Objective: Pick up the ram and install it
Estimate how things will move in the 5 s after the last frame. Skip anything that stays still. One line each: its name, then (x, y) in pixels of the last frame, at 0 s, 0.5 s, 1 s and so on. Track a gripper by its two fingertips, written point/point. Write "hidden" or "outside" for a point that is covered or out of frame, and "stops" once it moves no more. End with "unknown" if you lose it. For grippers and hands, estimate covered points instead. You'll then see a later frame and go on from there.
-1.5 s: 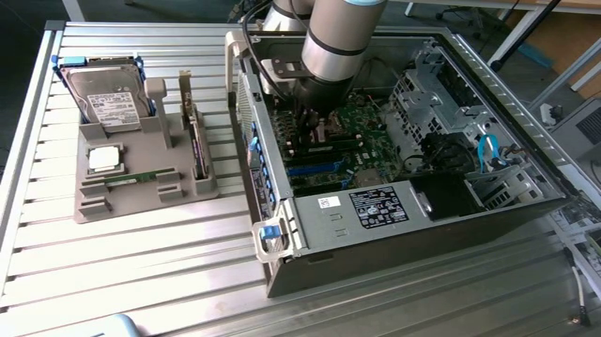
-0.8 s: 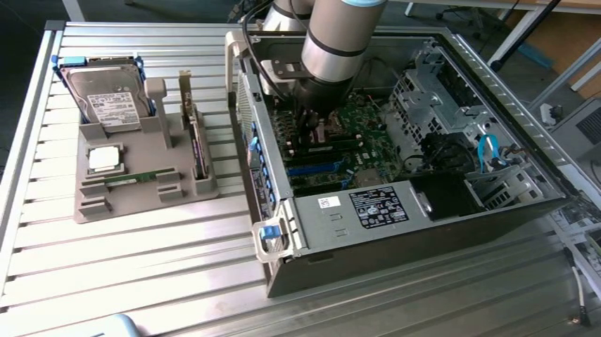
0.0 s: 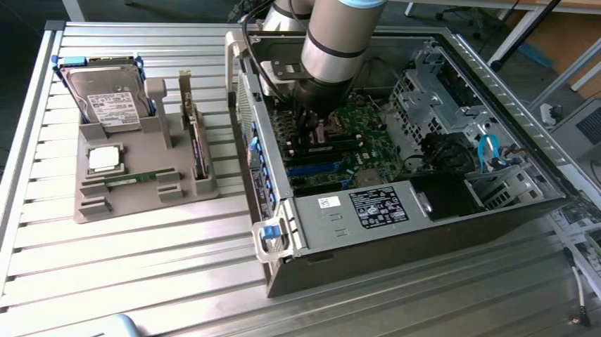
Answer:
gripper: (287, 187)/(287, 187) (287, 187)/(287, 187) (287, 187)/(287, 187) (287, 187)/(287, 187) (287, 188)/(287, 188) (287, 188)/(287, 188) (288, 184)/(288, 185) (288, 181)/(288, 181) (288, 177)/(288, 177) stops

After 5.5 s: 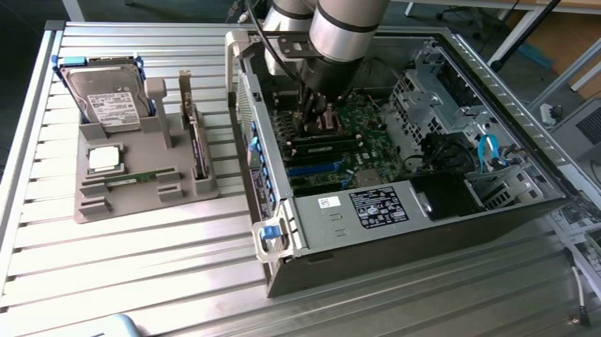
gripper: (292, 174)/(292, 174) (297, 174)/(297, 174) (303, 174)/(303, 175) (310, 175)/(310, 175) (317, 175)/(317, 175) (324, 175)/(324, 175) (330, 175)/(330, 175) (334, 175)/(334, 175) stops

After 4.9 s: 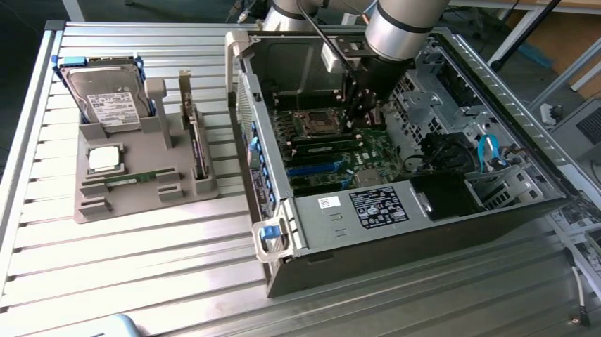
gripper: (336, 175)/(336, 175) (336, 174)/(336, 174) (337, 170)/(337, 170) (339, 165)/(339, 165) (340, 161)/(340, 161) stops

